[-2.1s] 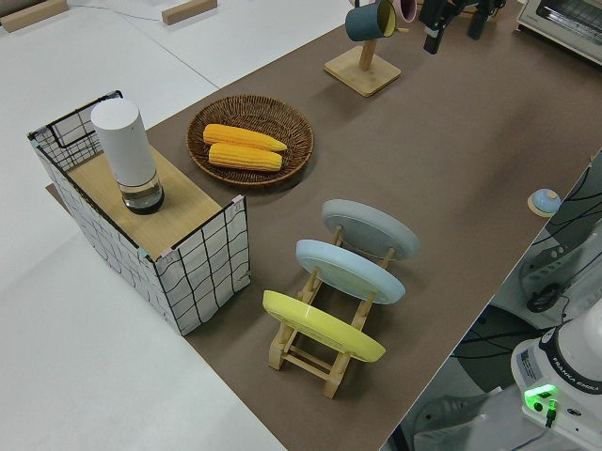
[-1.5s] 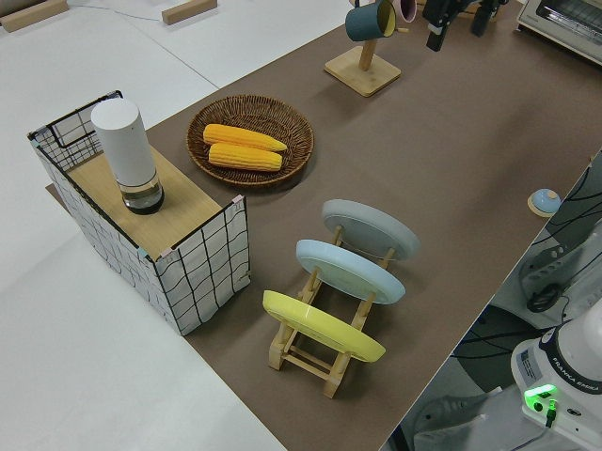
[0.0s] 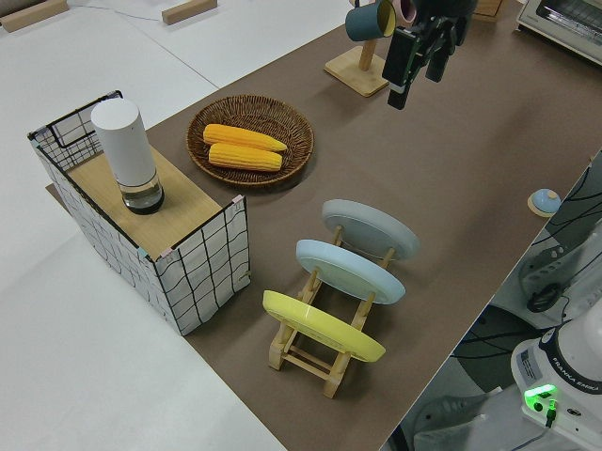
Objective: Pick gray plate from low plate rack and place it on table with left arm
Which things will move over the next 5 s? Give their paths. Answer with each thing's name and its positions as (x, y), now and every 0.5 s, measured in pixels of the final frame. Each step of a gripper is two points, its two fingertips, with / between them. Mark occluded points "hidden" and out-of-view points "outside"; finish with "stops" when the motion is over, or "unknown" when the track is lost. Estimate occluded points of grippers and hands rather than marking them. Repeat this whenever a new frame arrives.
gray plate: (371, 230) (371, 230) (371, 230) (371, 230) (371, 230) (372, 227) (374, 223) (376, 218) (383, 196) (404, 169) (427, 141)
black robot gripper: (396, 107)/(434, 80) (381, 158)/(417, 129) (368, 205)/(401, 173) (365, 222)/(394, 192) (362, 238)/(387, 210) (365, 237)/(383, 215) (370, 229)/(382, 215) (375, 221)/(380, 214) (384, 199)/(388, 192) (403, 173)/(408, 166) (424, 147)/(429, 141)

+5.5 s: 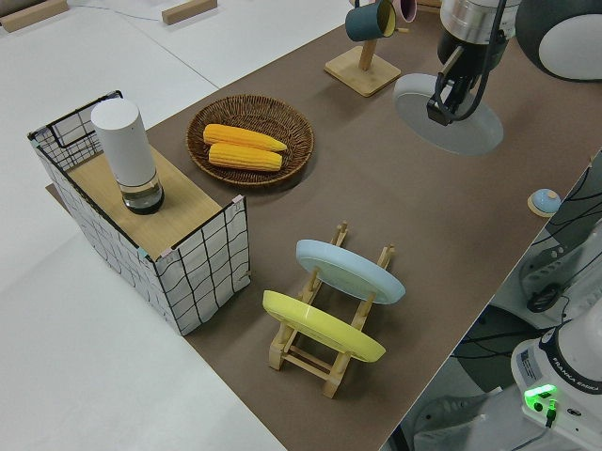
gray plate: (449, 115) (463, 129) hidden hidden hidden hidden hidden (418, 204) stops
black robot gripper: (443, 123)/(449, 116) (452, 140)/(457, 133) (443, 164)/(448, 157) (426, 191)/(430, 183) (418, 202)/(423, 193) (409, 212)/(417, 202) (398, 207)/(415, 188) (387, 201)/(414, 174) (382, 179)/(417, 148) (390, 140)/(427, 111) (405, 89)/(442, 68)

